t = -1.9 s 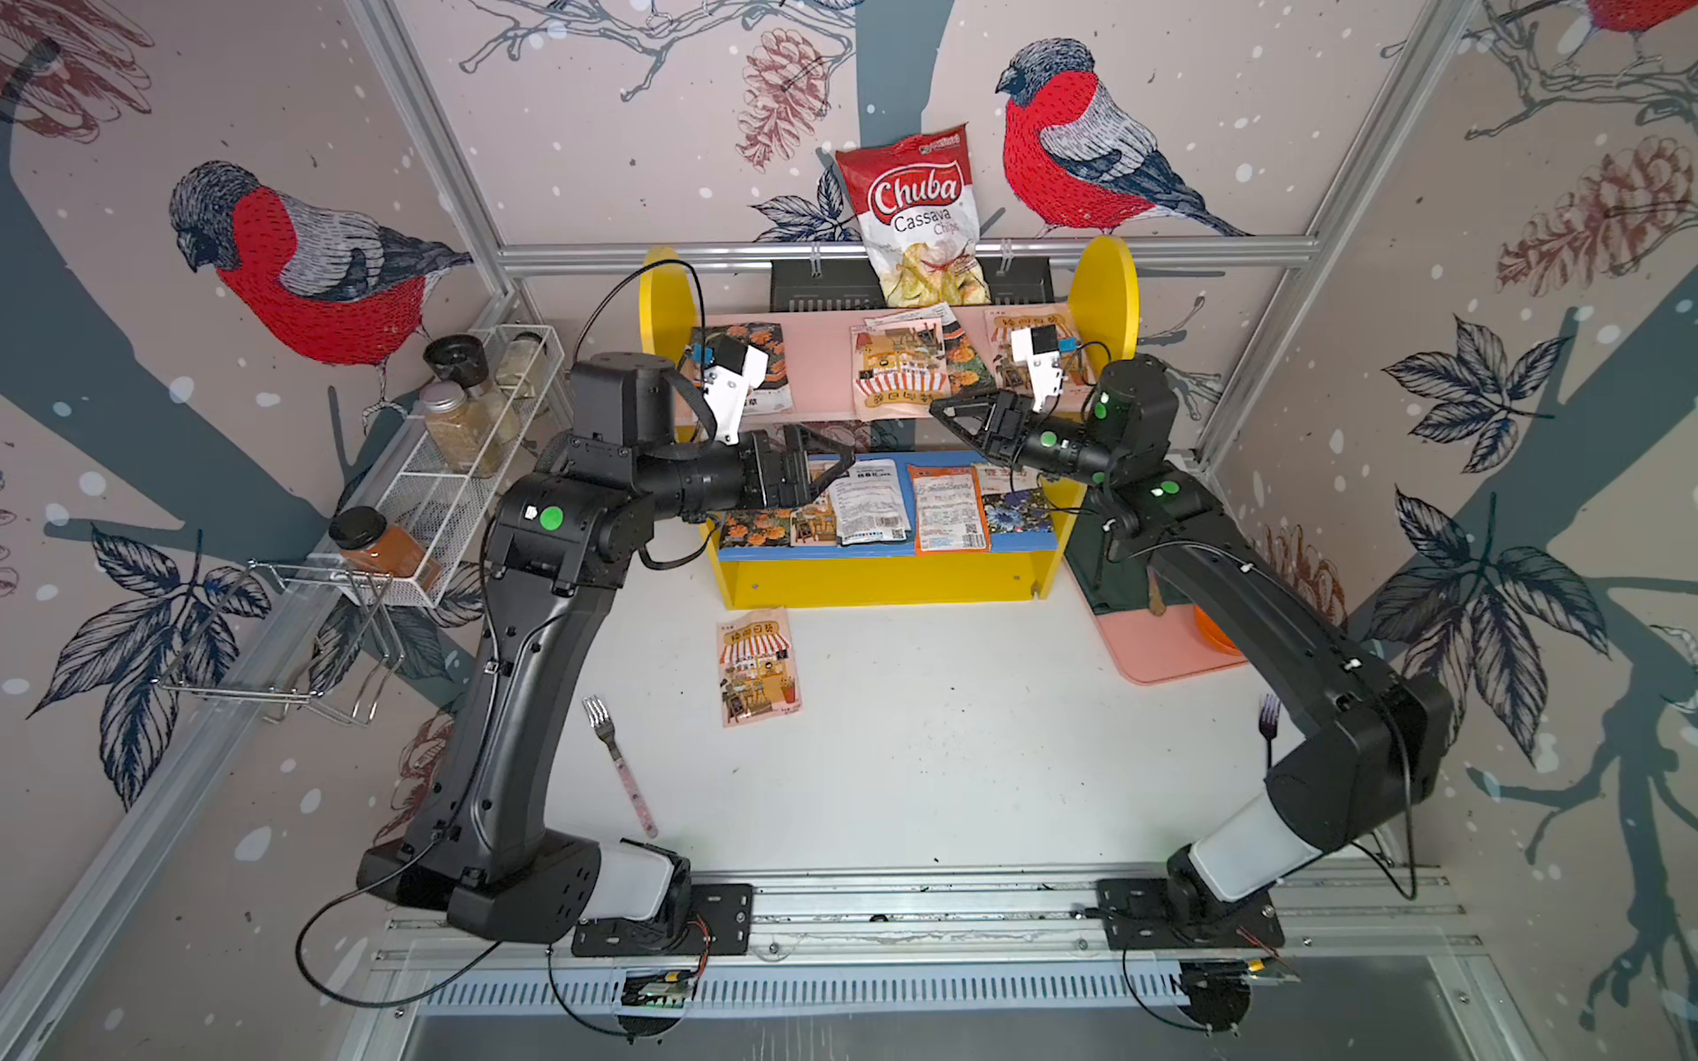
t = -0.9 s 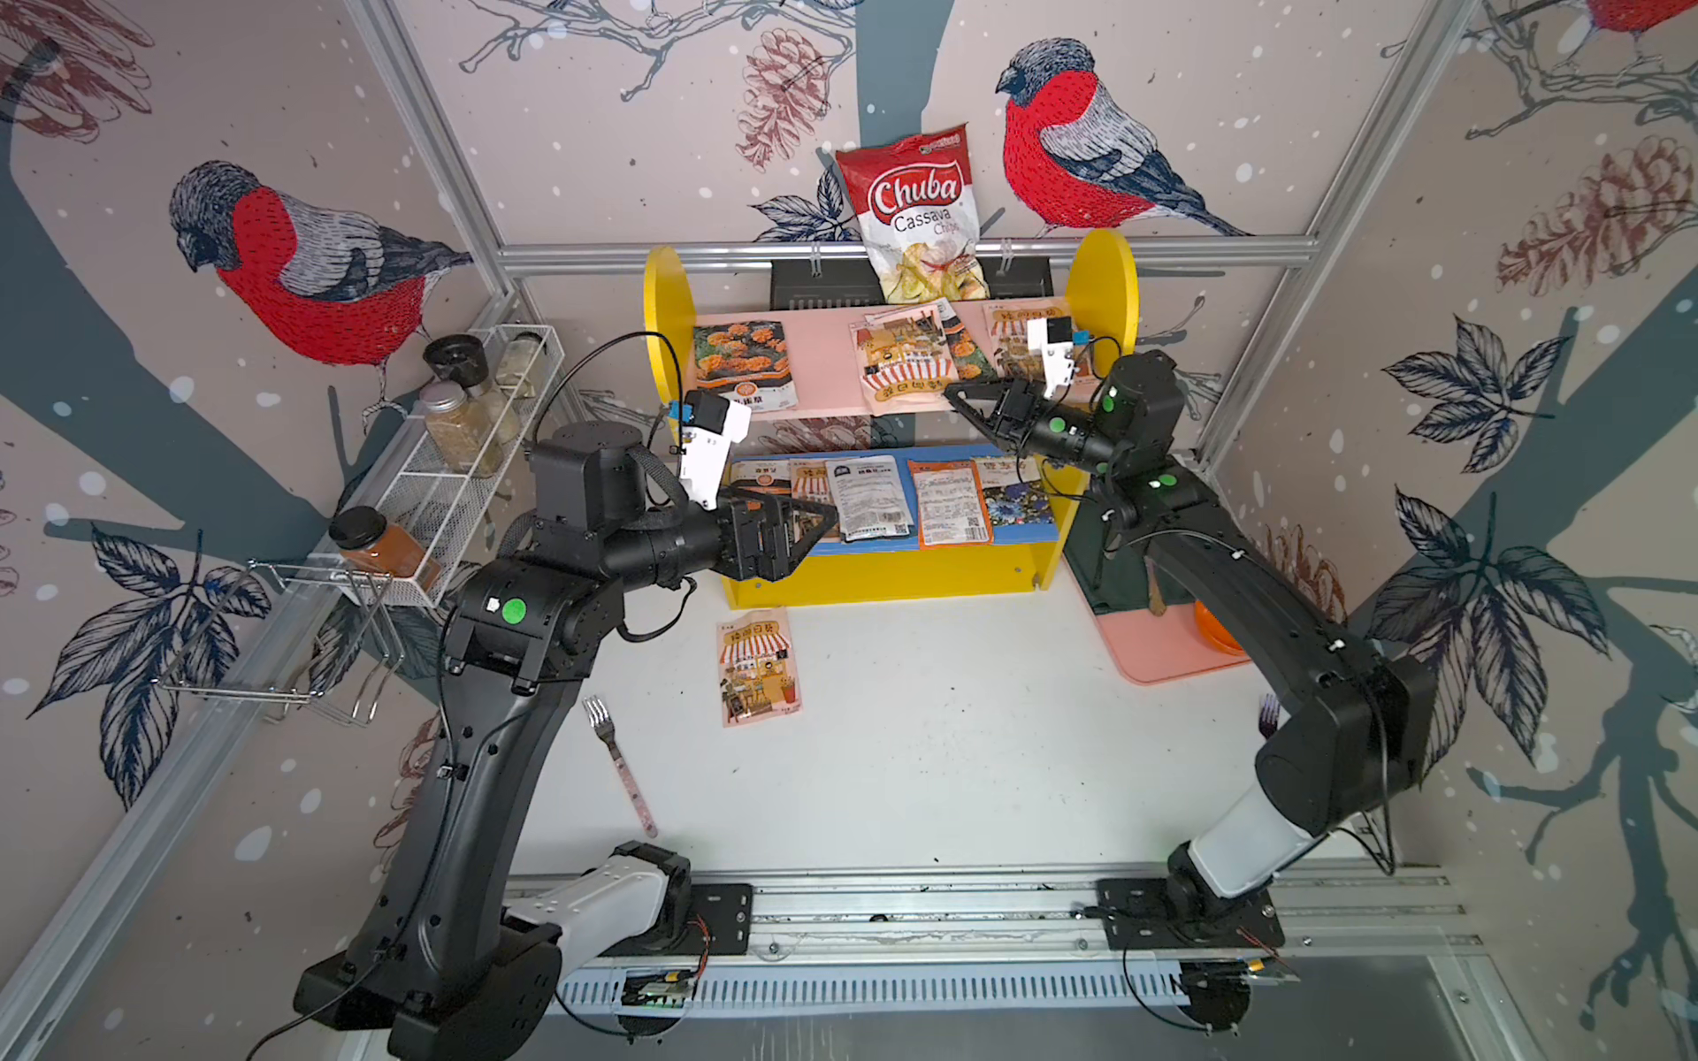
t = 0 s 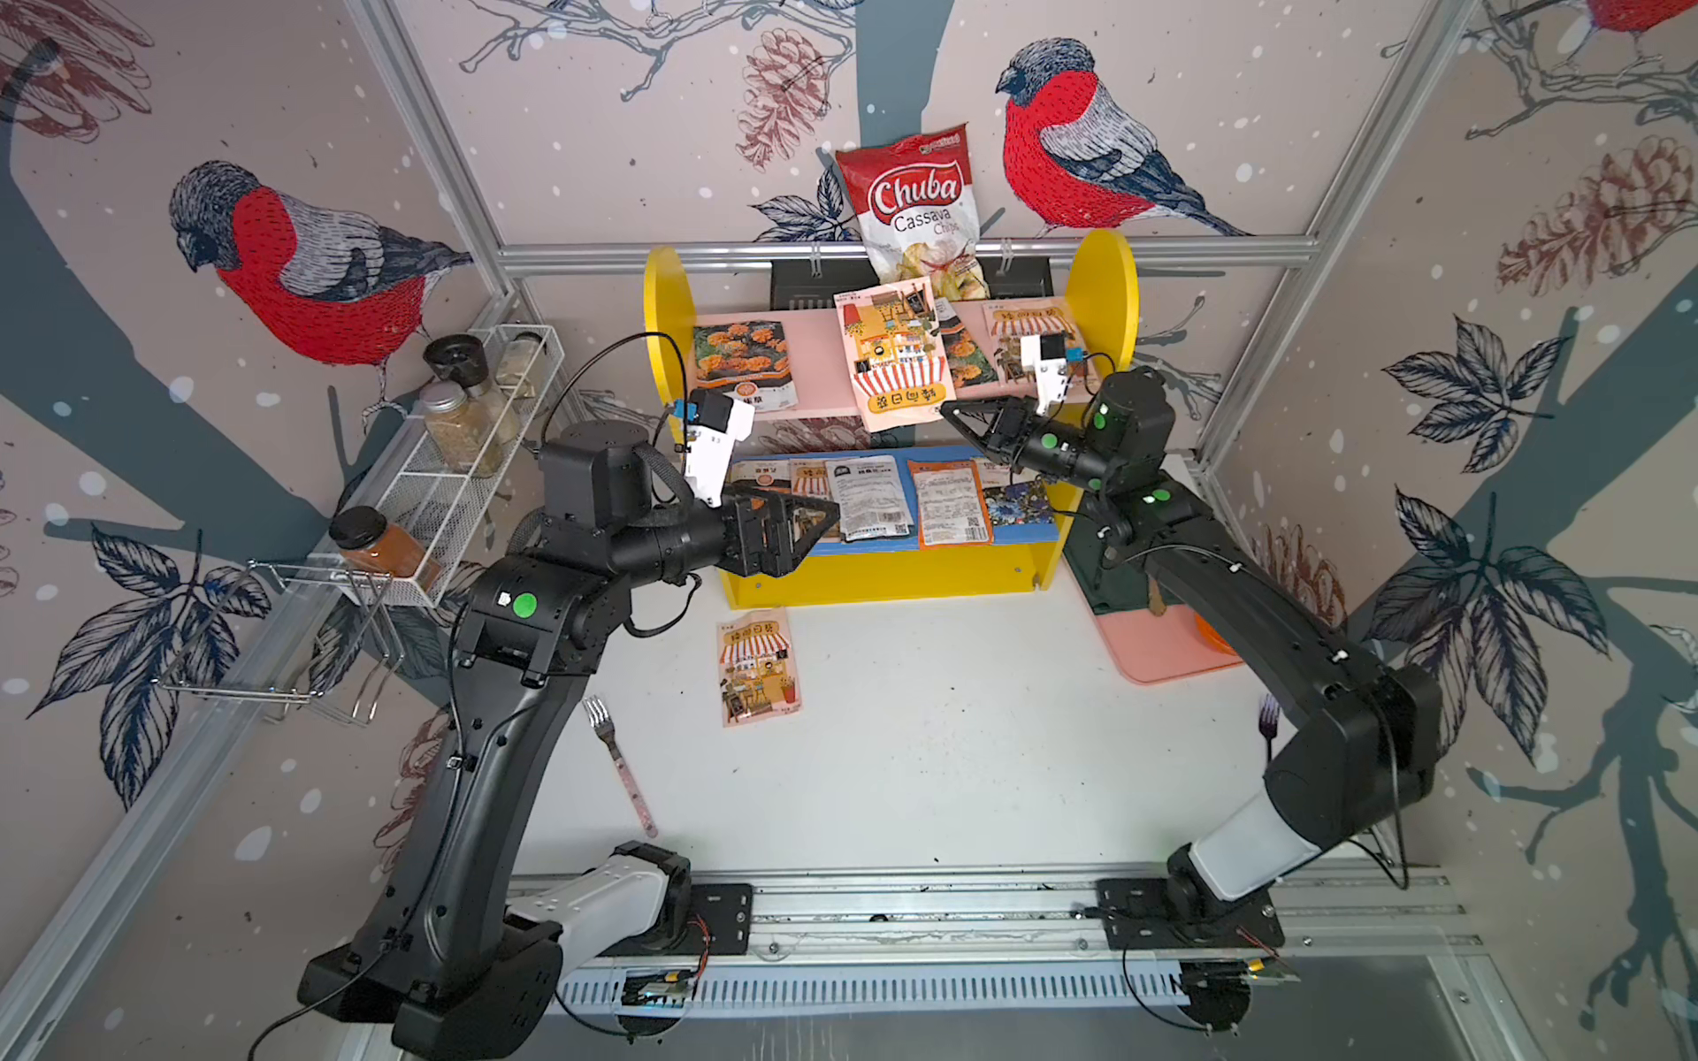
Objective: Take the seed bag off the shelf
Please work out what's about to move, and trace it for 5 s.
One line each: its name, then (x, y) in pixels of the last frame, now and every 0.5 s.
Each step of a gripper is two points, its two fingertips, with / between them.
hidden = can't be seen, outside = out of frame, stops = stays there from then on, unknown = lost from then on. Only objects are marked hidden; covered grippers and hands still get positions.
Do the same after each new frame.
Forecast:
pink striped seed bag: (894, 353) (899, 369) (905, 375) (905, 379) (906, 382) (907, 384) (896, 449) (881, 525) (871, 590) (878, 639) (851, 649)
robot's left gripper: (780, 499)/(837, 511) (786, 493)/(841, 504) (820, 459)/(864, 463) (852, 445)/(873, 443) (873, 439)/(880, 438) (874, 438)/(876, 438) (866, 505)/(867, 505) (848, 586)/(849, 586) (838, 640)/(839, 639) (808, 675)/(810, 675) (799, 664)/(801, 664)
robot's right gripper: (943, 407)/(944, 408) (947, 422)/(947, 423) (950, 434)/(951, 435) (948, 439)/(949, 440) (950, 439)/(950, 440) (954, 445)/(954, 446) (950, 503)/(951, 504) (932, 584)/(933, 584) (919, 641)/(920, 642) (902, 679)/(904, 679) (880, 687)/(882, 688)

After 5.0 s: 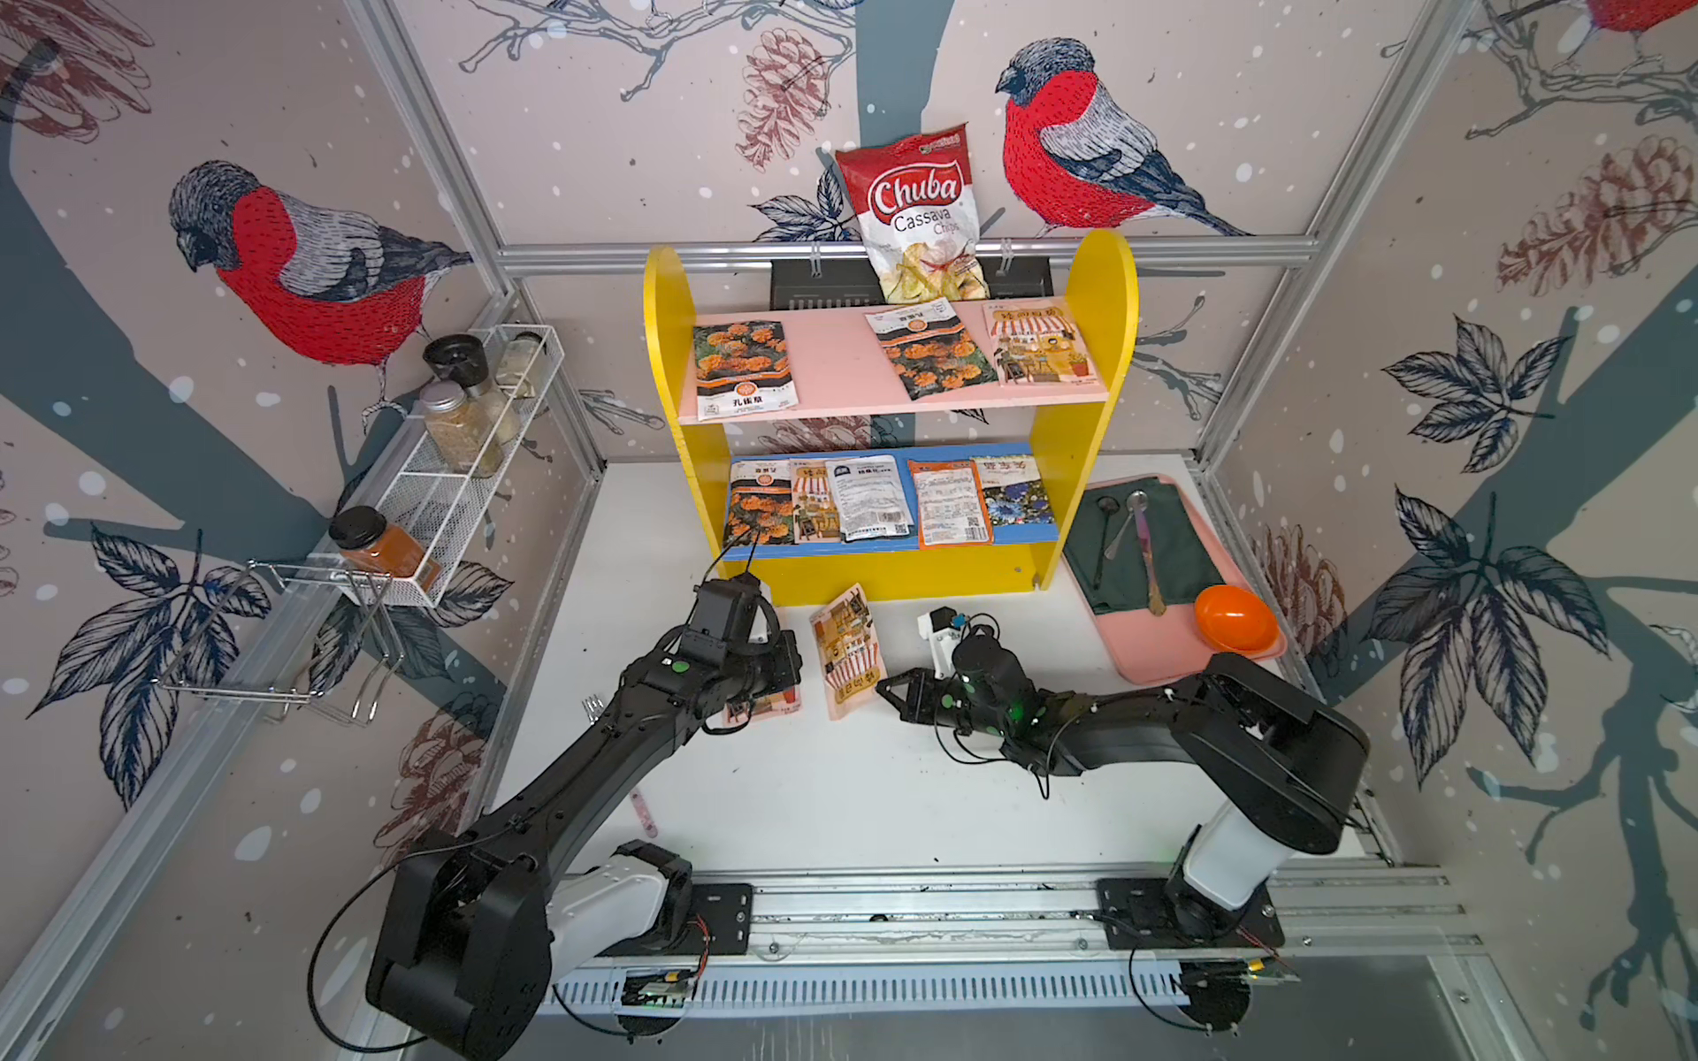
robot's left gripper: (798, 662)/(801, 661) (758, 656)/(816, 642) (747, 651)/(807, 636) (743, 649)/(803, 634) (745, 627)/(805, 616) (765, 538)/(820, 538) (790, 469)/(839, 475) (814, 459)/(861, 467) (828, 466)/(874, 473) stops
robot's right gripper: (879, 688)/(880, 688) (870, 687)/(872, 687) (862, 687)/(864, 688) (856, 690)/(873, 697) (860, 666)/(908, 675) (911, 603)/(967, 599) (956, 509)/(1032, 491) (946, 364)/(1029, 346) (935, 347)/(1010, 328) (925, 361)/(990, 341) (917, 371)/(978, 350)

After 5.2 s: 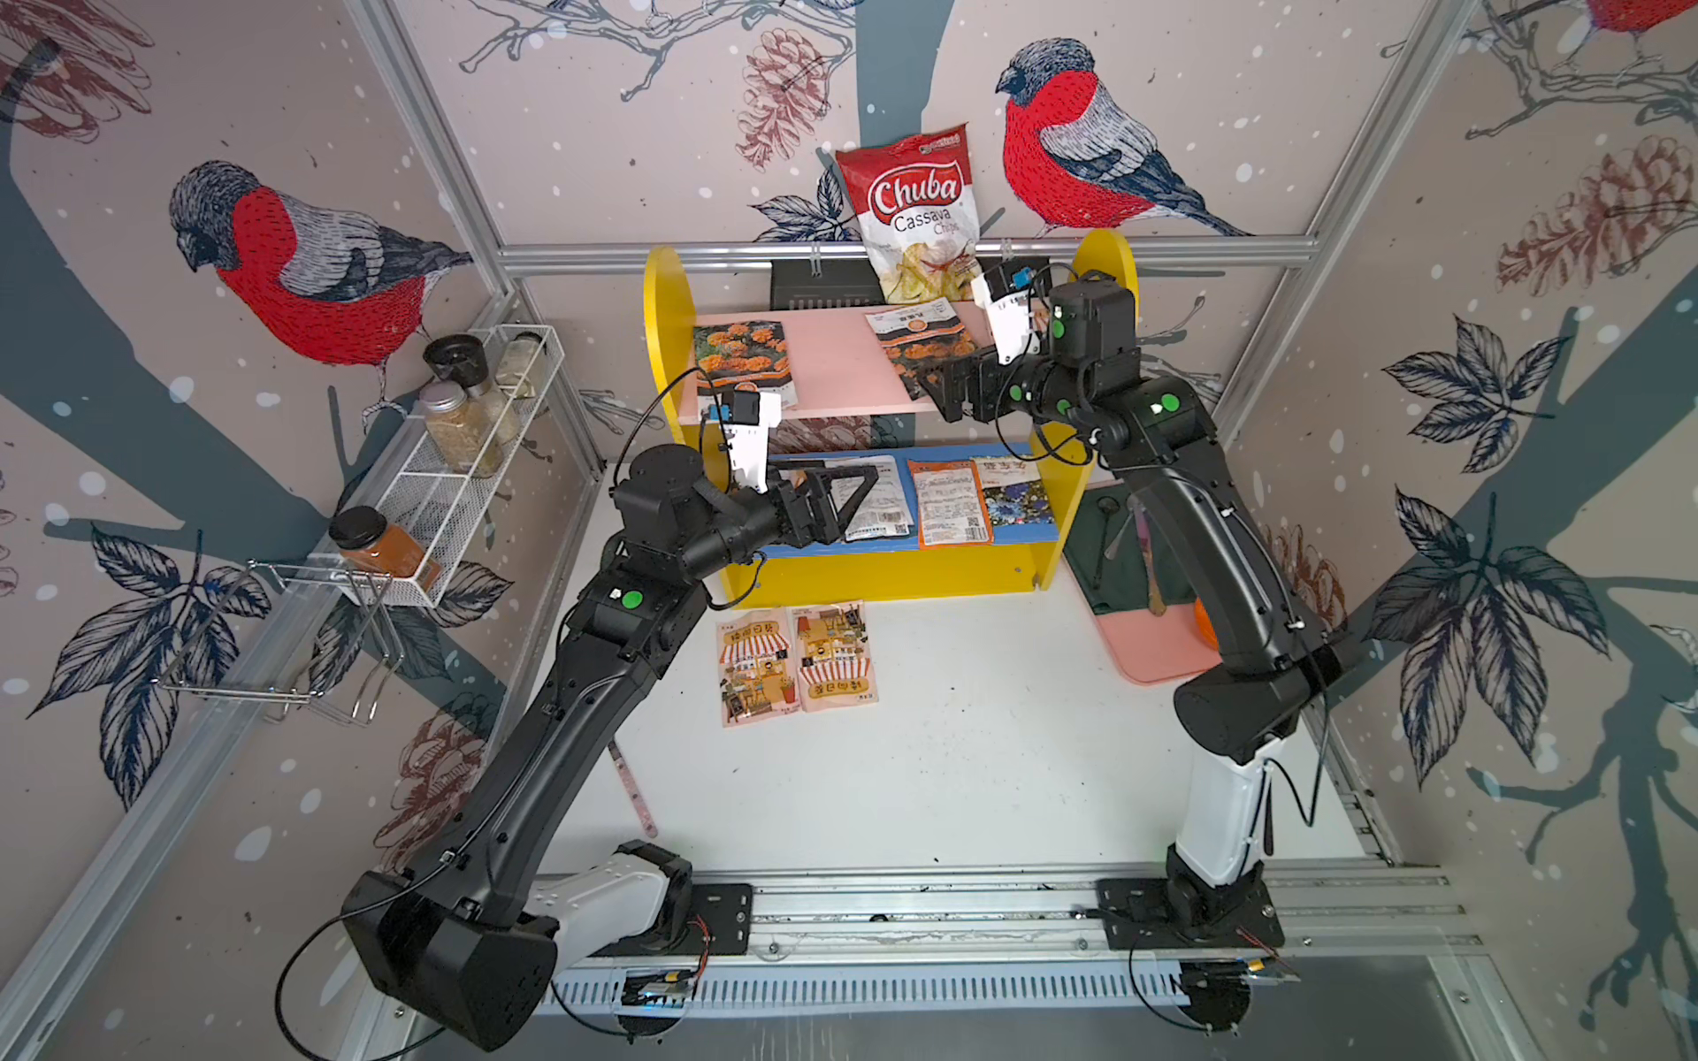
robot's left gripper: (826, 465)/(874, 472) (825, 465)/(873, 473) (820, 463)/(870, 471) (819, 463)/(869, 471) (815, 463)/(866, 473) (813, 462)/(865, 472) (835, 405)/(885, 411) (875, 356)/(921, 354) (875, 346)/(924, 334) stops
robot's right gripper: (919, 375)/(979, 355) (911, 388)/(970, 366) (896, 406)/(956, 380) (895, 418)/(959, 384) (914, 441)/(979, 392) (922, 421)/(988, 369) (970, 376)/(1042, 342) (948, 338)/(1004, 324) (960, 331)/(1012, 334) (958, 338)/(1004, 343) (953, 348)/(994, 350)

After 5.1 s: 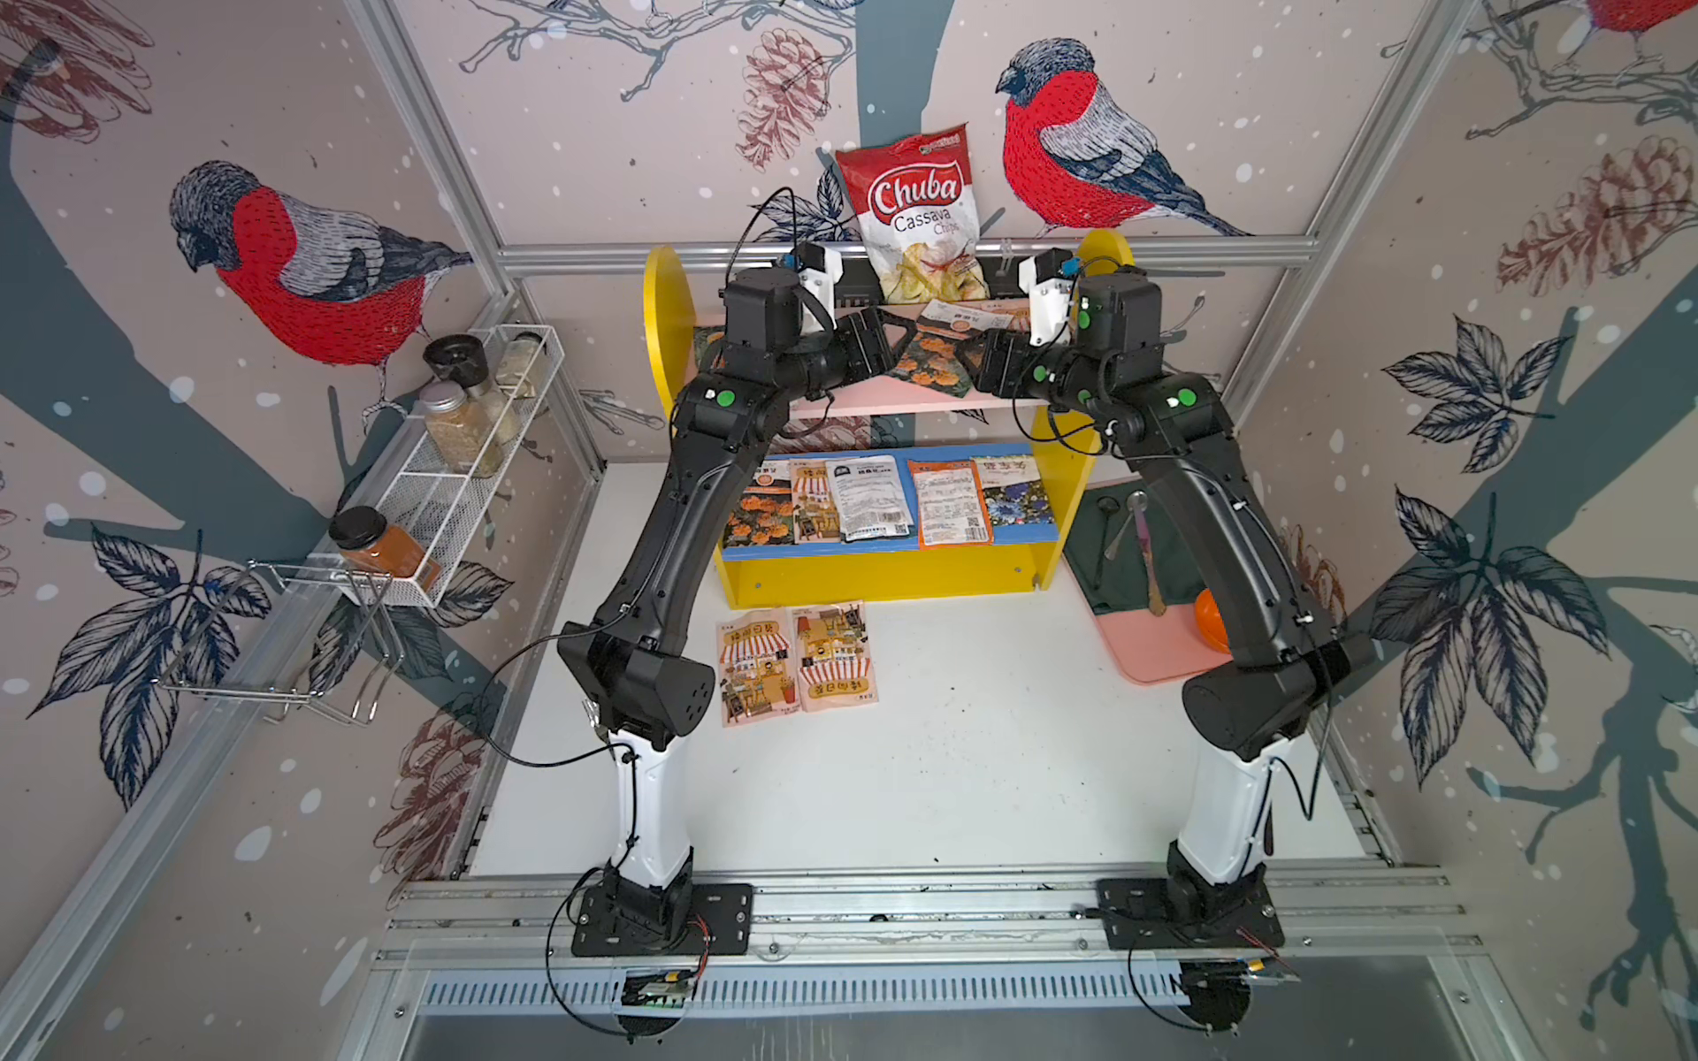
robot's left gripper: (878, 342)/(914, 327) (881, 345)/(912, 332) (887, 353)/(918, 342) (882, 380)/(915, 370) (855, 381)/(896, 372) (827, 396)/(889, 386) (823, 400)/(886, 391) stops
robot's right gripper: (955, 348)/(993, 351) (950, 353)/(980, 355) (940, 359)/(968, 359) (938, 382)/(965, 379) (937, 363)/(968, 357) (917, 355)/(954, 343) (922, 351)/(960, 336) (921, 372)/(957, 355) (930, 394)/(966, 374) (931, 375)/(969, 358) (911, 363)/(949, 346)

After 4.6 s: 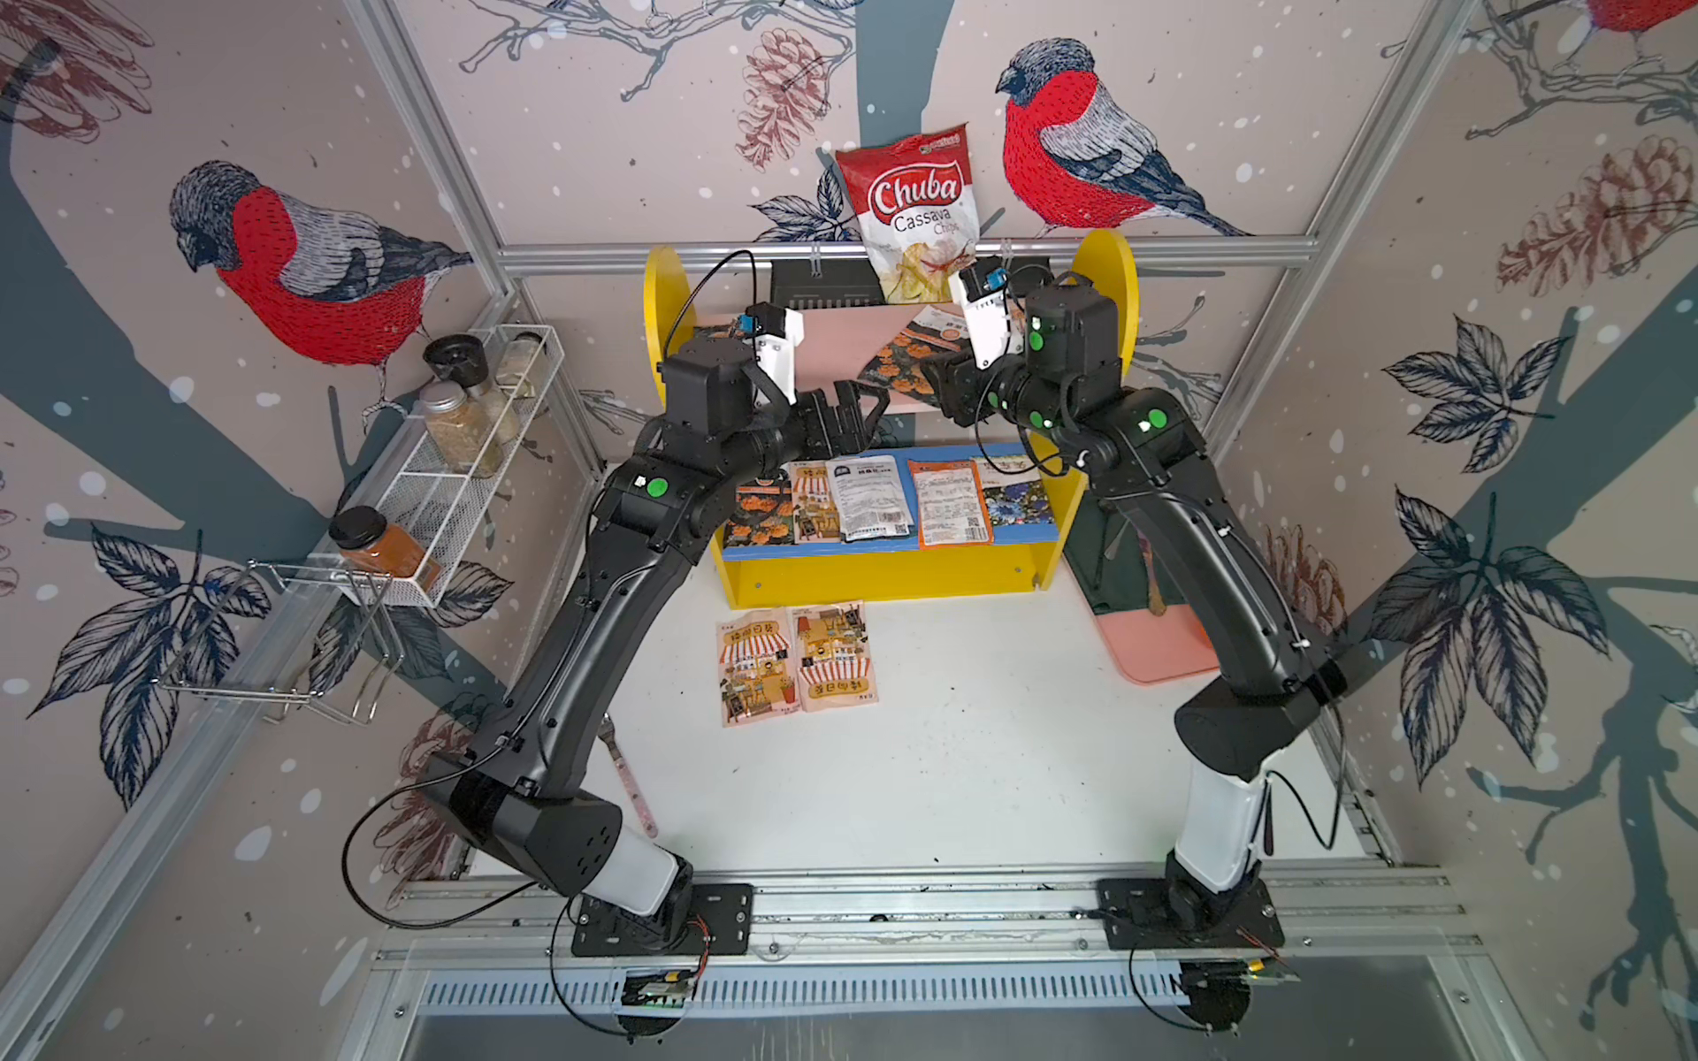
robot's left gripper: (824, 403)/(885, 396) (827, 411)/(888, 409) (827, 428)/(888, 430) (827, 433)/(888, 435) (823, 434)/(885, 436) (820, 440)/(882, 443) (814, 449)/(874, 450) (807, 455)/(868, 456) (804, 458)/(863, 459) (803, 454)/(859, 453) (841, 439)/(882, 429)
robot's right gripper: (921, 364)/(959, 347) (913, 363)/(951, 347) (918, 371)/(956, 354) (925, 390)/(962, 369) (938, 377)/(982, 355) (973, 405)/(1028, 394) (995, 411)/(1022, 427) (969, 397)/(984, 417) (941, 395)/(950, 411) (947, 394)/(952, 403) (954, 409)/(956, 411)

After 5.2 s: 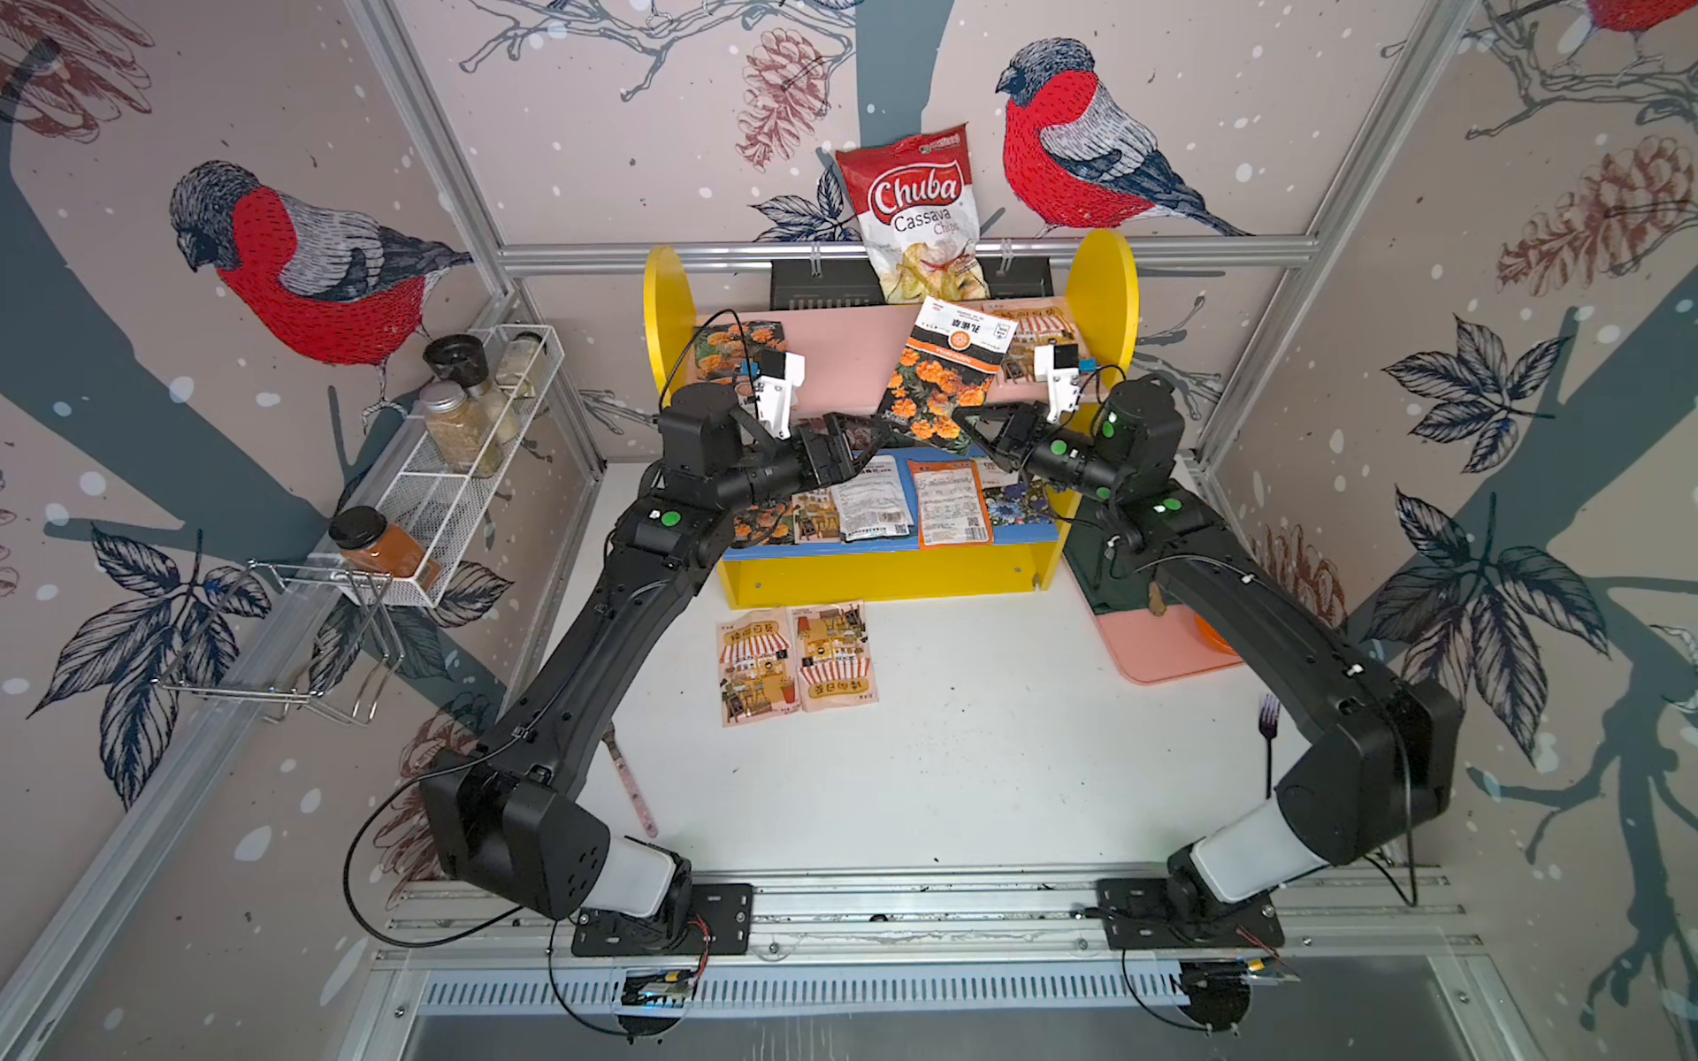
orange marigold seed bag: (945, 374) (945, 392) (944, 411) (935, 449) (920, 528) (913, 589) (904, 624) (903, 640) stops
robot's left gripper: (852, 442)/(890, 429) (879, 433)/(905, 426) (895, 437)/(896, 437) (889, 485)/(890, 485) (875, 570)/(876, 570) (874, 629)/(875, 628) (871, 666)/(872, 665) (872, 681)/(873, 680) (876, 684)/(877, 684) (868, 684)/(872, 683) (864, 674)/(876, 670)
robot's right gripper: (956, 413)/(957, 414) (956, 432)/(956, 433) (956, 447)/(957, 448) (950, 485)/(951, 486) (937, 562)/(938, 563) (935, 620)/(937, 620) (926, 653)/(928, 653) (925, 668)/(927, 669) stops

